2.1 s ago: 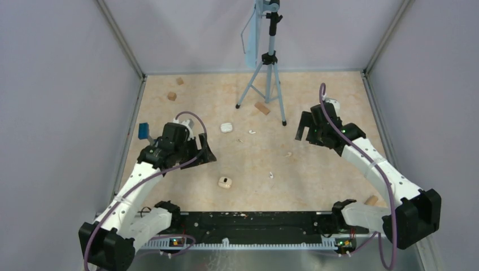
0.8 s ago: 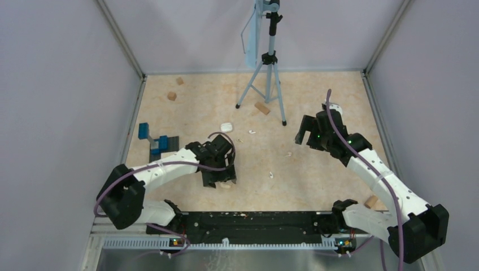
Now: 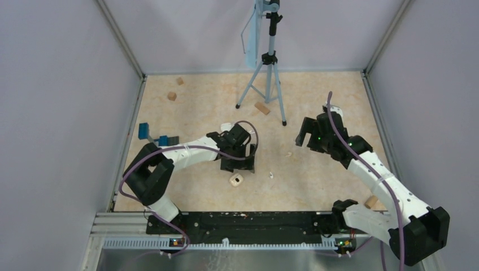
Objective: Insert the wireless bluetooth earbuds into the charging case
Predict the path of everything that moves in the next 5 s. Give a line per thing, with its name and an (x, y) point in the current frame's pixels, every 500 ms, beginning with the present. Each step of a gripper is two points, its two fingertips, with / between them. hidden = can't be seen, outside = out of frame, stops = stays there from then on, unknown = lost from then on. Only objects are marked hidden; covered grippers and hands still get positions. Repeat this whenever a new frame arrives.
beige charging case: (237, 180) (237, 180) (237, 180) hidden hidden (259, 165) hidden hidden hidden hidden (249, 163)
robot's left gripper: (234, 171)/(253, 172) (231, 175)/(247, 183) (233, 180)/(243, 186) (247, 170)/(256, 174) (253, 167)/(268, 172) (225, 154)/(241, 152) (209, 153)/(225, 148) (211, 158)/(227, 152) (213, 161)/(229, 154) (227, 170)/(238, 161) (237, 163)/(244, 155)
robot's right gripper: (297, 139)/(318, 145) (296, 141)/(316, 146) (295, 141)/(316, 146) (295, 141)/(315, 147) (291, 147)/(310, 153) (282, 156)/(301, 156) (261, 174)/(271, 160) (258, 176)/(265, 162) (256, 171)/(262, 162) (250, 166)/(255, 157) (246, 168)/(250, 158)

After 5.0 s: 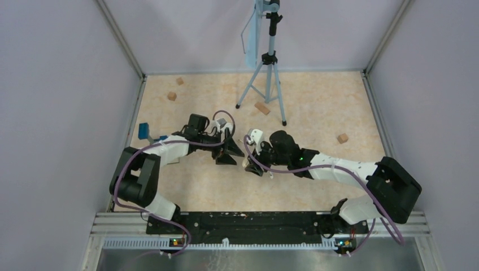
beige charging case: (249, 163) (246, 163) (246, 163) (247, 164) (247, 163) (248, 159) (251, 144) stops
robot's left gripper: (237, 163)/(244, 155) (247, 165)/(252, 160) (247, 163)/(254, 156) (248, 163)/(251, 160) (248, 163)/(250, 160) (249, 159)/(251, 157) (252, 141)/(253, 139) (253, 141)/(254, 139) (252, 142)/(253, 140) (251, 146)/(252, 142) (251, 147)/(251, 144)
robot's right gripper: (246, 168)/(250, 158) (244, 167)/(248, 158) (244, 168)/(248, 158) (245, 169)/(249, 159) (244, 172)/(253, 156) (259, 148)/(273, 140) (258, 149)/(263, 152) (256, 146)/(257, 147) (253, 144)/(253, 145) stops

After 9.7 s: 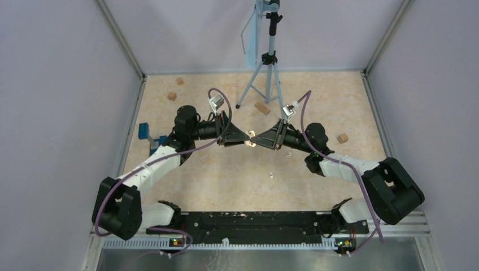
beige charging case: (250, 139) (250, 139) (245, 141) (239, 147) (237, 152) stops
robot's left gripper: (248, 140)/(249, 137) (249, 139)/(249, 138) (247, 141)/(247, 140) (235, 149)/(236, 148) (235, 152)/(236, 151) stops
robot's right gripper: (251, 139)/(251, 140) (251, 139)/(251, 140) (255, 140)/(261, 142) (287, 151)/(295, 153) (289, 154)/(296, 156) (288, 151)/(292, 152) (287, 151)/(291, 152) (287, 151)/(291, 152) (283, 150)/(291, 151) (287, 152)/(295, 157) (285, 152)/(290, 158)

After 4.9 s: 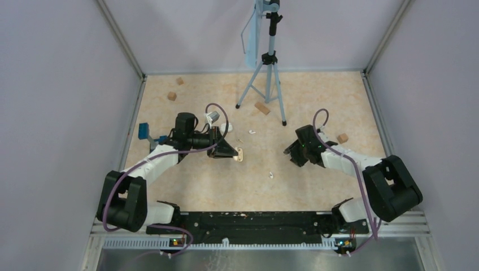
beige charging case: (238, 155) (238, 155) (238, 158) (238, 158) (239, 158) (239, 159) (246, 158) (254, 156) (255, 155) (255, 154) (255, 151)
robot's left gripper: (237, 155)/(238, 154) (237, 155)/(238, 154) (237, 158)/(237, 157) (237, 158)/(238, 157) (237, 158)/(238, 157) (237, 159)/(238, 158) (243, 160)/(243, 159) (252, 154)/(253, 153) (252, 156)/(253, 154) (254, 152)/(255, 150) (254, 146)/(255, 144)
robot's right gripper: (286, 152)/(291, 159) (285, 150)/(288, 154) (285, 148)/(289, 152) (284, 147)/(289, 149) (285, 149)/(290, 150) (286, 150)/(288, 150) (285, 148)/(288, 149) (273, 134)/(275, 134) (265, 138)/(267, 137) (263, 136)/(265, 135) (261, 137)/(263, 136)

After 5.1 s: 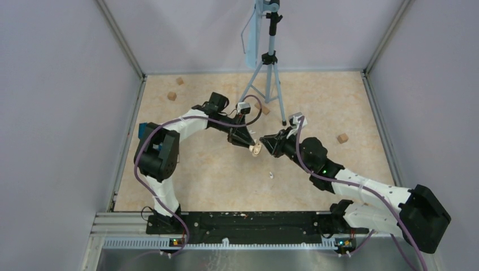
robot's right gripper: (261, 137)/(263, 136) (261, 137)/(263, 136) (259, 140)/(261, 139) (257, 140)/(259, 139) (258, 141)/(259, 140) (258, 144)/(259, 143) (260, 144)/(262, 142) (261, 144)/(263, 143) (257, 147)/(259, 146) stops

